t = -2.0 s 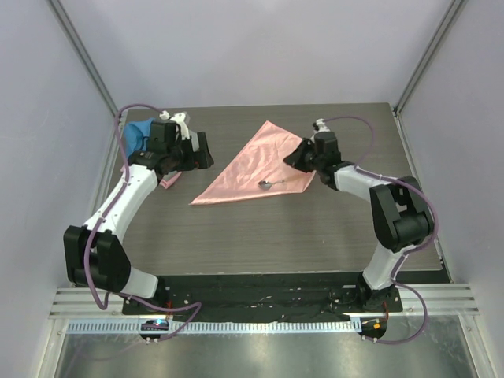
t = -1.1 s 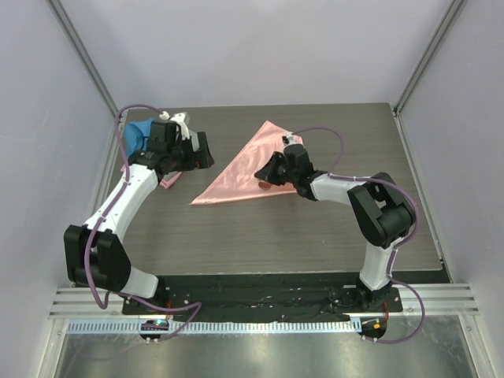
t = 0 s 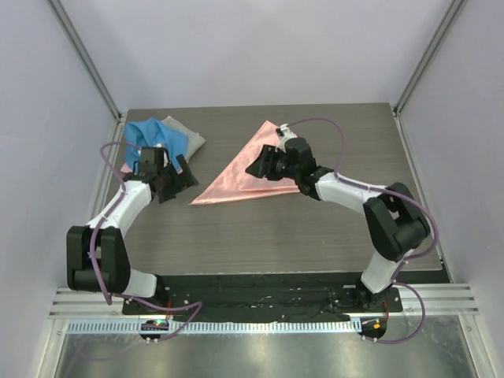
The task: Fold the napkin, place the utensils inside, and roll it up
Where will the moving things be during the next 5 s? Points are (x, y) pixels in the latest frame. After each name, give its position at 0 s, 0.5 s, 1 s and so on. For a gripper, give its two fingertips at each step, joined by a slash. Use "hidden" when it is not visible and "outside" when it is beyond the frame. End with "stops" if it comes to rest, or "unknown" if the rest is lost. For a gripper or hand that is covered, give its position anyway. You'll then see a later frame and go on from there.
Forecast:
pink satin napkin: (261, 169) (261, 169) (261, 169) (261, 169) (262, 168) (267, 163) (271, 162) (274, 161) stops
robot's left gripper: (176, 195)/(198, 182) (184, 206)/(198, 193) (187, 206)/(197, 196) (191, 204)/(195, 198) (199, 196)/(199, 196) (212, 156)/(212, 156) (266, 159)/(266, 159) (294, 173)/(294, 173) (300, 183)/(300, 183) (304, 183)/(304, 183) (306, 183)/(306, 183)
robot's right gripper: (247, 170)/(257, 171) (273, 158)/(282, 160) (273, 158)/(282, 160) (274, 159)/(283, 161) (277, 162)/(286, 164) (283, 174)/(293, 176) (291, 176)/(301, 179) (299, 180)/(309, 183) stops

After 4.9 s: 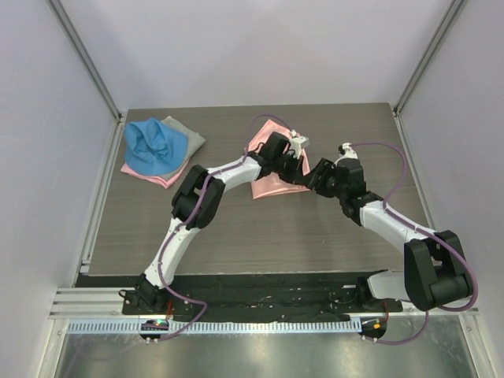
robot's left gripper: (306, 184)/(306, 184) (305, 177)/(314, 181) (300, 168)/(316, 173) (241, 151)/(261, 146) (223, 172)/(242, 164) (222, 170)/(241, 163) (224, 173)/(241, 166) (233, 177)/(246, 170) (250, 175)/(259, 170) (256, 169)/(261, 166) (258, 166)/(263, 164)
robot's right gripper: (302, 178)/(313, 183) (317, 173)/(328, 179) (339, 168)/(350, 177) (316, 178)/(325, 185) (302, 180)/(310, 184) (301, 181)/(304, 183) (306, 178)/(306, 178) (313, 179)/(313, 179) (317, 181)/(317, 181) (312, 178)/(321, 183) (312, 169)/(324, 174)

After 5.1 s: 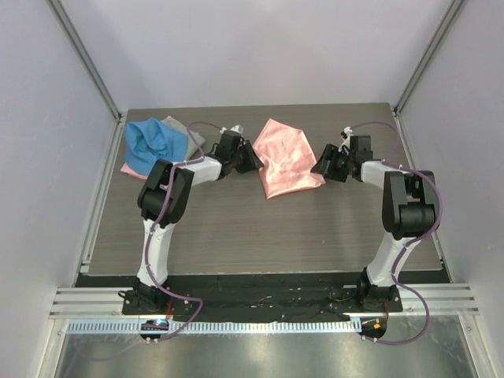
robot's left gripper: (258, 166)/(263, 164) (255, 165)/(264, 161) (237, 179)/(250, 172) (240, 189)/(248, 185) (248, 192)/(253, 189) (252, 189)/(253, 189) (250, 184)/(250, 184) (249, 184)/(249, 184) (244, 182)/(244, 182) (241, 182)/(241, 182) (232, 190)/(243, 178)
robot's right gripper: (311, 171)/(324, 175) (310, 176)/(319, 179) (304, 188)/(312, 190) (303, 195)/(312, 198) (303, 195)/(312, 198) (304, 184)/(318, 186) (269, 191)/(285, 182) (249, 198)/(261, 185) (261, 194)/(271, 184) (270, 196)/(277, 190) (268, 191)/(268, 190)

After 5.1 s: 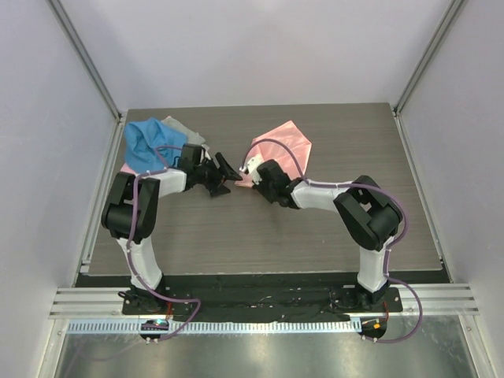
robot's left gripper: (230, 190)/(241, 178) (222, 190)/(236, 179) (224, 185)/(238, 174) (228, 183)/(240, 173) (233, 182)/(243, 174) (244, 183)/(248, 181) (249, 185)/(249, 185) (247, 183)/(247, 183) (242, 182)/(242, 182) stops
robot's right gripper: (268, 191)/(268, 191) (264, 200)/(264, 200) (274, 191)/(274, 191) (278, 187)/(278, 187) (281, 188)/(281, 188) (280, 188)/(280, 188) (276, 191)/(283, 183) (248, 196)/(259, 182) (261, 199)/(270, 186) (277, 188)/(278, 186) (285, 187)/(289, 181)

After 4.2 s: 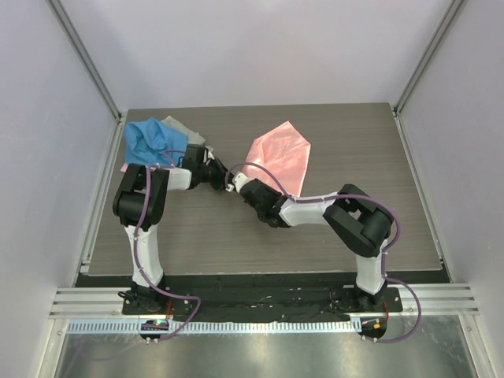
pink satin napkin: (276, 161) (276, 161) (275, 161) (275, 161) (275, 161) (275, 161) (274, 161) (273, 162) (273, 159) (271, 171) (270, 180)
robot's left gripper: (242, 182)/(242, 182) (241, 183)/(241, 183) (241, 183)/(241, 183) (240, 184)/(241, 183) (241, 182)/(241, 182) (241, 180)/(241, 180) (239, 179)/(240, 179) (237, 177)/(237, 177) (235, 181)/(239, 174) (220, 191)/(232, 177) (216, 200)/(232, 192)
robot's right gripper: (268, 194)/(272, 189) (282, 185)/(283, 183) (293, 194)/(300, 182) (317, 192)/(332, 180) (256, 177)/(272, 164) (242, 194)/(254, 178) (246, 190)/(257, 177) (263, 190)/(274, 179) (266, 187)/(269, 183) (267, 193)/(267, 193) (261, 209)/(261, 209)

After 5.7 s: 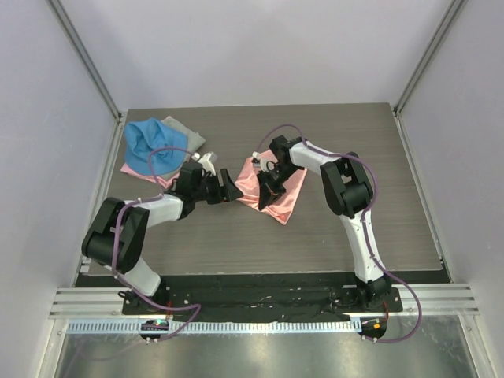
pink satin napkin: (272, 183) (273, 183) (274, 183) (273, 182) (269, 181) (265, 185) (264, 186) (264, 187) (264, 190) (263, 193) (262, 195)
robot's left gripper: (229, 196)/(242, 193) (231, 197)/(241, 195) (236, 192)/(241, 192) (240, 191)/(240, 191) (236, 197)/(236, 197) (232, 202)/(232, 202) (231, 202)/(232, 201) (232, 201)/(232, 201) (221, 202)/(234, 194) (212, 203)/(228, 196) (216, 205)/(230, 200)
robot's right gripper: (260, 210)/(260, 210) (261, 210)/(261, 210) (260, 210)/(260, 210) (260, 207)/(263, 207) (257, 196)/(272, 183) (255, 210)/(268, 192) (251, 216)/(263, 198) (254, 218)/(258, 211) (249, 217)/(249, 217) (248, 222)/(248, 222) (251, 223)/(251, 223)

